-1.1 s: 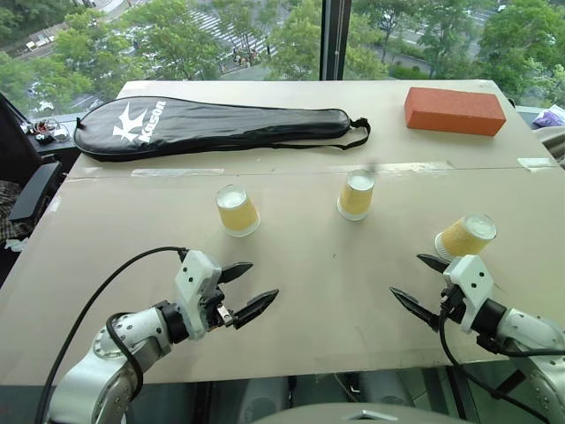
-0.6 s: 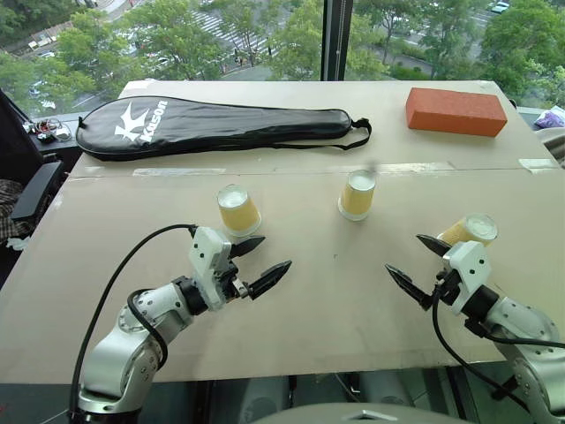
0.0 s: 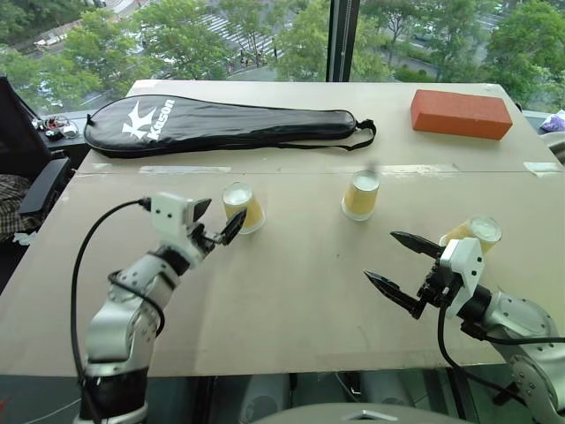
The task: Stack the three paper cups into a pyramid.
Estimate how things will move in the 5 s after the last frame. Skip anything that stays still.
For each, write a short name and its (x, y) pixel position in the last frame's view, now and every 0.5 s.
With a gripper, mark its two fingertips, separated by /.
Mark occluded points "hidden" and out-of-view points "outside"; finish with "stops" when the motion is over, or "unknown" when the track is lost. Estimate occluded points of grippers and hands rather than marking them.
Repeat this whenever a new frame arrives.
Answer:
yellow paper cup: (239, 210) (252, 205) (315, 239) (319, 246) stops
yellow paper cup: (467, 239) (467, 239) (467, 239) (467, 239) (468, 240) (471, 241) (437, 228) (402, 234) (388, 237) (371, 249) (360, 258)
left gripper: (212, 199)/(247, 208) (242, 196)/(266, 201) (309, 221)/(329, 241) (310, 221)/(329, 256) (298, 241)/(314, 283) (305, 239)/(320, 283) (303, 236)/(320, 276) (285, 245)/(303, 282) (265, 264)/(282, 303) (259, 272)/(276, 314) (258, 271)/(275, 313)
right gripper: (389, 232)/(364, 270) (399, 236)/(369, 271) (409, 232)/(375, 267) (426, 213)/(389, 246) (484, 199)/(441, 219) (488, 223)/(454, 229) (456, 210)/(422, 223) (418, 214)/(387, 232) (400, 215)/(372, 236) (382, 226)/(357, 250) (368, 225)/(347, 254)

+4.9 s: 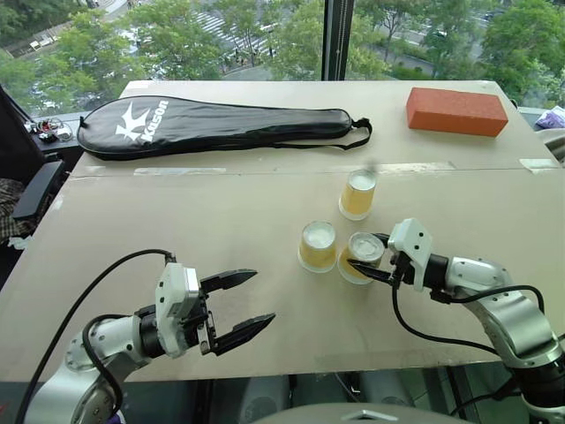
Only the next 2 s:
yellow paper cup: (358, 195) (358, 195) (354, 194) (350, 200) (342, 210)
left gripper: (258, 271)/(275, 314) (257, 270)/(275, 312) (255, 266)/(274, 307) (254, 263)/(274, 304) (253, 261)/(275, 300)
right gripper: (368, 234)/(346, 260) (369, 191)/(349, 232) (373, 170)/(350, 199) (363, 170)/(342, 205) (350, 176)/(330, 216)

